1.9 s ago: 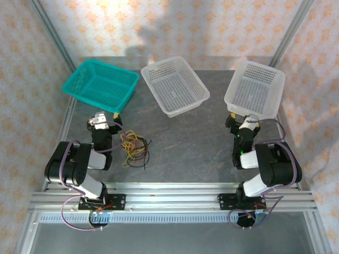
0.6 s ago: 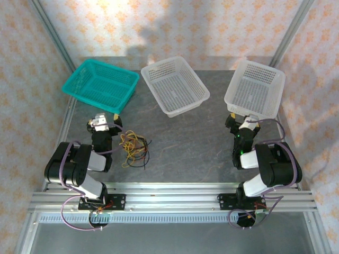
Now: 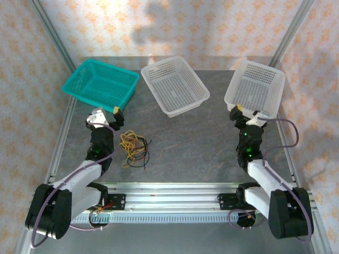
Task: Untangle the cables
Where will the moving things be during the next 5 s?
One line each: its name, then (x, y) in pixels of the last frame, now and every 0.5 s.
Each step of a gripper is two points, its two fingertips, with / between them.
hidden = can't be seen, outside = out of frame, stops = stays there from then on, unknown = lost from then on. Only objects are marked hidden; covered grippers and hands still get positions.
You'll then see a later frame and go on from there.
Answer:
teal plastic basket: (101, 86) (101, 86) (101, 86) (100, 86) (100, 87) (100, 87) (101, 88) (107, 93) (114, 99) stops
robot's left gripper: (95, 114)/(115, 108) (100, 106)/(118, 98) (117, 97)/(134, 91) (117, 85)/(134, 79) (122, 83)/(136, 80) (127, 87)/(139, 86) (131, 91)/(143, 91) (136, 100)/(148, 101) (141, 111)/(154, 112) (134, 94)/(152, 91) (134, 87)/(150, 82)
robot's right gripper: (240, 106)/(257, 114) (244, 101)/(258, 114) (216, 101)/(230, 109) (185, 102)/(200, 106) (186, 104)/(199, 106) (188, 102)/(201, 105) (190, 105)/(203, 108) (190, 105)/(203, 107) (191, 104)/(205, 107) (206, 96)/(220, 101) (210, 95)/(225, 99)

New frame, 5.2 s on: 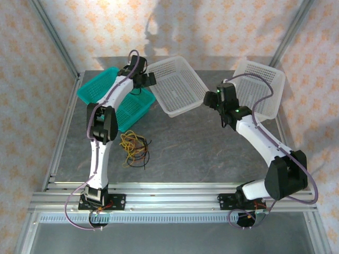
teal plastic basket: (116, 99) (122, 95) (129, 94) (134, 95) (136, 95) stops
white plastic basket: (175, 86) (176, 86) (182, 86) (185, 91) (186, 92) stops
white plastic basket: (255, 91) (255, 91) (255, 91) (255, 91) (255, 91) (256, 91) (256, 91) (252, 92) (250, 93) (249, 92) (247, 92)
robot's left gripper: (135, 85)/(151, 81) (144, 88)/(160, 85) (152, 98)/(167, 98) (157, 102)/(168, 103) (159, 106)/(169, 109) (156, 102)/(171, 104) (156, 101)/(170, 104) (156, 102)/(170, 104) (152, 95)/(169, 97) (145, 91)/(161, 88) (149, 92)/(164, 89)
robot's right gripper: (210, 96)/(225, 100) (210, 97)/(225, 101) (224, 97)/(238, 103) (226, 94)/(239, 100) (225, 90)/(238, 96) (223, 87)/(231, 90) (227, 92)/(229, 93) (225, 99)/(227, 99) (219, 89)/(234, 92) (211, 87)/(227, 91) (208, 85)/(224, 88)

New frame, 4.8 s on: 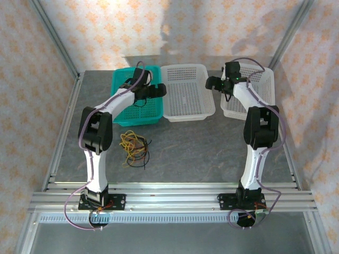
white plastic basket: (248, 92) (245, 92) (241, 90) (239, 90) (241, 92) (238, 92) stops
robot's left gripper: (147, 94)/(163, 91) (151, 92)/(165, 90) (156, 92)/(165, 90) (159, 94)/(165, 93) (160, 95)/(166, 95) (157, 90)/(163, 91) (153, 89)/(168, 90) (153, 91)/(165, 91) (152, 90)/(161, 90) (154, 90)/(161, 89) (155, 90)/(162, 88)
robot's right gripper: (209, 85)/(225, 89) (208, 86)/(223, 90) (208, 89)/(218, 91) (210, 91)/(216, 92) (212, 93)/(217, 94) (209, 89)/(214, 90) (207, 86)/(217, 88) (208, 85)/(219, 87) (207, 85)/(218, 87) (205, 88)/(215, 90) (206, 89)/(213, 90)

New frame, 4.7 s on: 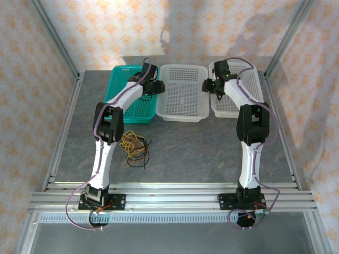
bundle of yellow, black and red cables: (135, 149) (135, 149) (135, 149) (135, 149) (135, 149) (135, 149) (135, 149) (140, 150) (157, 151) (180, 152) (182, 152)
short yellow cable: (131, 143) (131, 143) (131, 143) (131, 143) (131, 143) (131, 143) (131, 143) (136, 142) (155, 141) (180, 141) (182, 141)
robot's left gripper: (154, 90)/(161, 88) (155, 90)/(162, 88) (152, 90)/(165, 86) (141, 81)/(160, 78) (124, 119)/(141, 116) (114, 141)/(128, 133) (117, 144)/(129, 136) (128, 148)/(139, 142) (151, 148)/(162, 144) (179, 145)/(190, 142) (172, 138)/(188, 136)
robot's right gripper: (205, 89)/(214, 91) (206, 89)/(212, 90) (205, 85)/(216, 87) (206, 82)/(220, 84) (180, 110)/(193, 109) (165, 120)/(179, 118) (167, 117)/(182, 115) (178, 113)/(192, 115) (192, 115)/(205, 119) (211, 118)/(223, 126) (204, 129)/(217, 133)

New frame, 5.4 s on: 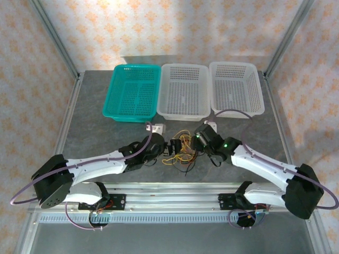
bundle of yellow, black and red cables: (182, 152) (182, 152) (181, 151) (181, 150) (183, 146) (182, 144) stops
short yellow cable: (182, 141) (183, 141) (183, 140) (184, 139) (187, 135) (190, 132) (196, 126) (203, 117) (208, 110) (214, 106) (220, 98)
robot's left gripper: (162, 141)/(179, 142) (165, 141)/(182, 142) (166, 140)/(183, 141) (165, 140)/(182, 140) (168, 138)/(185, 138) (166, 137)/(184, 137) (162, 140)/(180, 139) (159, 144)/(177, 143) (158, 144)/(176, 142) (158, 142)/(176, 140) (158, 131)/(176, 129)
robot's right gripper: (195, 141)/(206, 142) (195, 145)/(203, 145) (194, 145)/(199, 145) (195, 144)/(197, 144) (197, 139)/(197, 139) (198, 136)/(198, 136) (205, 132)/(205, 132) (211, 126)/(211, 126) (219, 120)/(219, 120) (222, 119)/(222, 119) (228, 111)/(228, 111)

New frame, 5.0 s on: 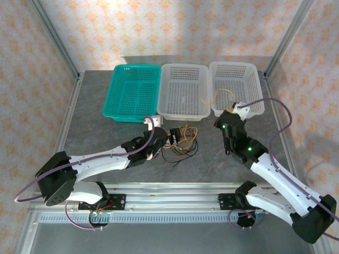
short yellow cable: (220, 98) (231, 86) (234, 84) (235, 86) (235, 91) (234, 95) stops
robot's left gripper: (158, 130)/(176, 129) (170, 111)/(188, 110) (191, 94)/(209, 96) (198, 88)/(215, 89) (196, 87)/(214, 88) (192, 92)/(210, 94) (173, 101)/(191, 102) (157, 120)/(174, 121) (149, 137)/(165, 136) stops
robot's right gripper: (228, 111)/(228, 111) (240, 100)/(240, 100) (244, 91)/(244, 91) (241, 91)/(241, 91) (237, 96)/(240, 97) (239, 89)/(243, 92) (216, 98)/(220, 100) (193, 118)/(196, 119) (184, 131)/(190, 132) (182, 131)/(188, 133) (184, 132)/(186, 133)

